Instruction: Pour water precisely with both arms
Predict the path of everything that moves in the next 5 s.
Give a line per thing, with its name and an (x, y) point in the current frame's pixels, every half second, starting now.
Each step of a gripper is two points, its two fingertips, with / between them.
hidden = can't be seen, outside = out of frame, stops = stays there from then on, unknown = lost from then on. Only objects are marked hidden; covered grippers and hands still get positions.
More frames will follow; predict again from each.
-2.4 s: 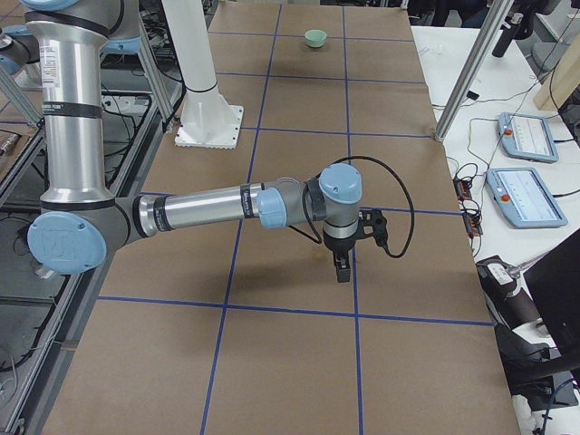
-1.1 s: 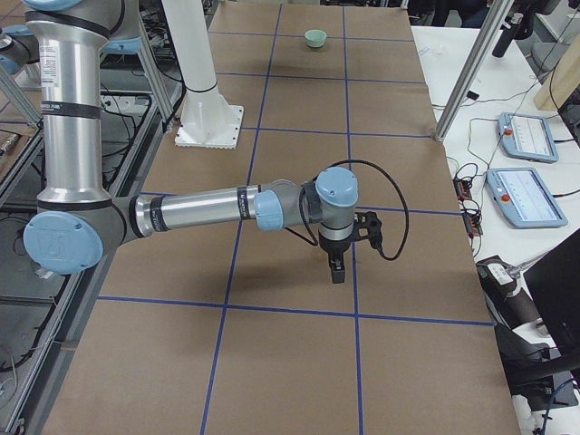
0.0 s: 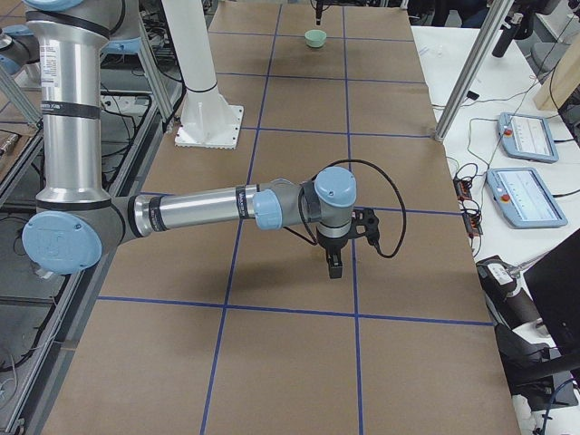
pale green bowl: (315, 38) (315, 38) (315, 38) (315, 38) (316, 39) (321, 41) (324, 51) (324, 75) (324, 99) (324, 116) (324, 120)
robot's left gripper: (321, 19)/(319, 26) (318, 25)/(317, 32) (317, 29)/(315, 35) (316, 31)/(315, 36) (316, 33)/(315, 37) (317, 38)/(317, 38) (323, 47)/(323, 47) (320, 74)/(320, 74) (320, 102)/(321, 103) (321, 114)/(321, 114) (321, 118)/(321, 118)

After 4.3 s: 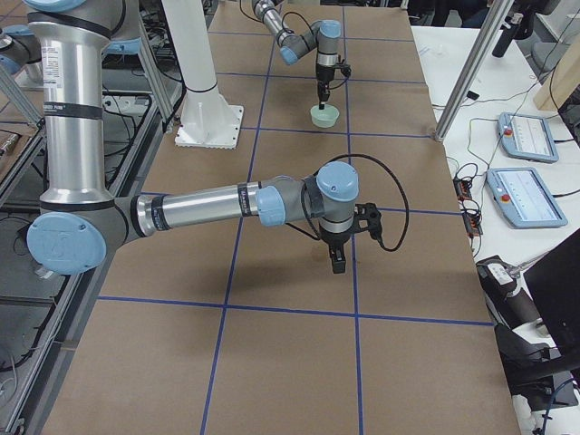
pale green bowl: (324, 115) (324, 118) (324, 122) (324, 125) stops
robot's left gripper: (321, 112)/(321, 112) (321, 116)/(321, 116) (322, 119)/(322, 119) (321, 120)/(321, 120) (320, 119)/(321, 122) (321, 112)/(324, 120) (326, 94)/(331, 101) (324, 77)/(331, 83) (336, 56)/(341, 61) (344, 44)/(345, 51) (346, 36)/(345, 44)
robot's right gripper: (331, 240)/(337, 269) (332, 239)/(337, 268) (331, 239)/(337, 268) (331, 239)/(337, 268) (331, 239)/(337, 268) (331, 239)/(337, 268) (332, 235)/(341, 262) (326, 214)/(338, 237) (318, 197)/(330, 218) (314, 206)/(327, 226) (313, 218)/(327, 237)

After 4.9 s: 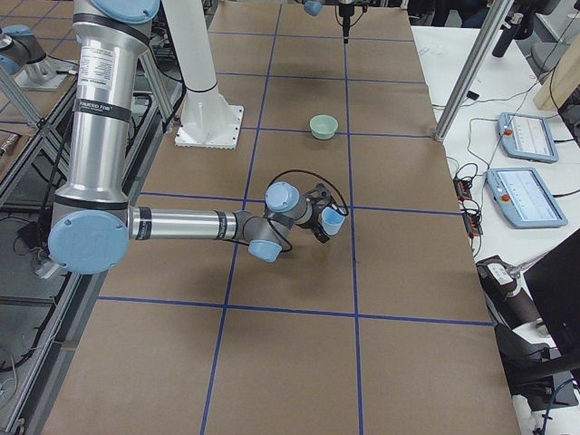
light blue cup: (333, 220) (333, 220) (333, 220) (333, 220) (333, 219) (334, 219) (335, 216) (336, 202) (336, 177) (335, 152) (331, 137)
robot's right gripper: (312, 217)/(326, 236) (312, 216)/(326, 234) (313, 216)/(326, 234) (319, 214)/(332, 233) (325, 214)/(337, 233) (326, 214)/(339, 233) (328, 215)/(338, 231) (330, 208)/(340, 221) (342, 189)/(351, 202) (339, 152)/(348, 162) (322, 133)/(331, 139)

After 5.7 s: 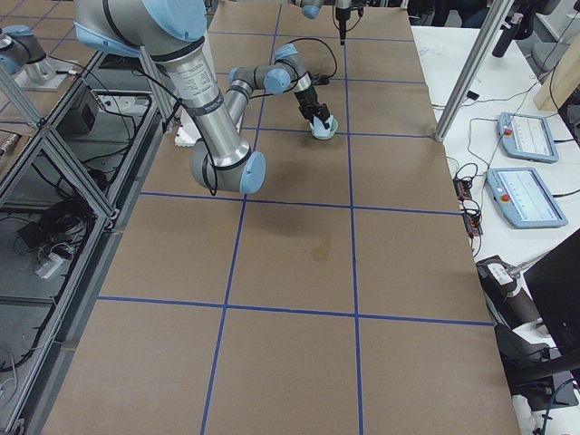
light blue cup: (321, 127) (321, 126) (321, 126) (321, 126) (320, 125) (320, 123) (321, 122) (322, 120) (322, 118) (324, 131) (327, 153)

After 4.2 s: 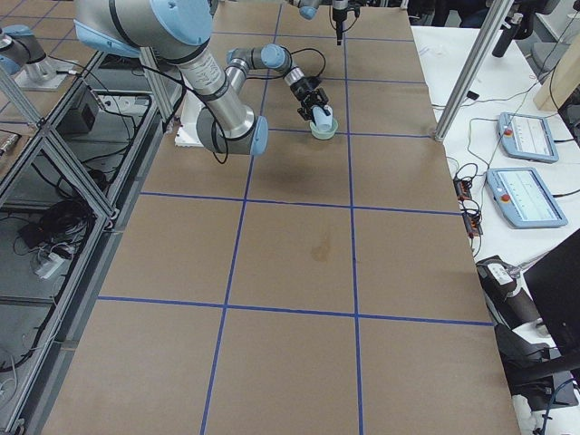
light blue cup: (323, 118) (325, 140) (328, 161) (329, 186) (324, 215) (321, 241) (323, 243) stops
robot's right gripper: (319, 127)/(329, 118) (318, 129)/(326, 126) (322, 148)/(329, 152) (324, 189)/(329, 200) (316, 218)/(317, 234) (321, 236)/(321, 254) (328, 239)/(326, 257) (327, 239)/(326, 256) (325, 240)/(324, 258) (324, 240)/(322, 260) (321, 238)/(320, 261)

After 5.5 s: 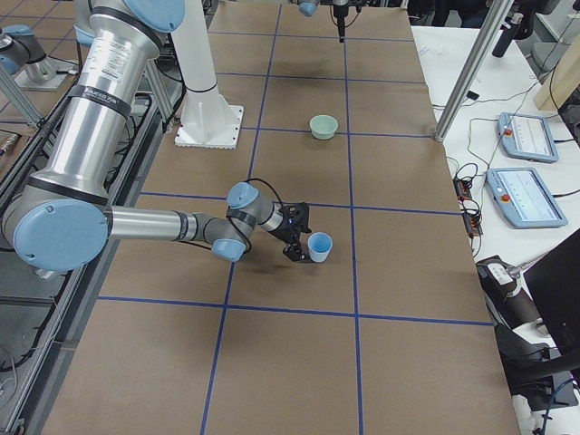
pale green bowl: (324, 127) (324, 127) (324, 127) (324, 127) (324, 127) (325, 124) (327, 121) (328, 117) (328, 96) (326, 69) (324, 49)
robot's left gripper: (341, 36)/(342, 44) (341, 37)/(342, 45) (333, 58)/(337, 64) (318, 89)/(321, 99) (315, 108)/(317, 119) (316, 113)/(318, 123) (317, 118)/(319, 123) (323, 116)/(323, 116) (325, 86)/(325, 87) (324, 56)/(324, 56) (326, 43)/(326, 43)
robot's right gripper: (310, 234)/(308, 258) (300, 221)/(299, 245) (312, 221)/(313, 247) (333, 217)/(338, 244) (329, 223)/(337, 250) (327, 229)/(336, 256) (326, 230)/(336, 257) (326, 230)/(336, 256) stops

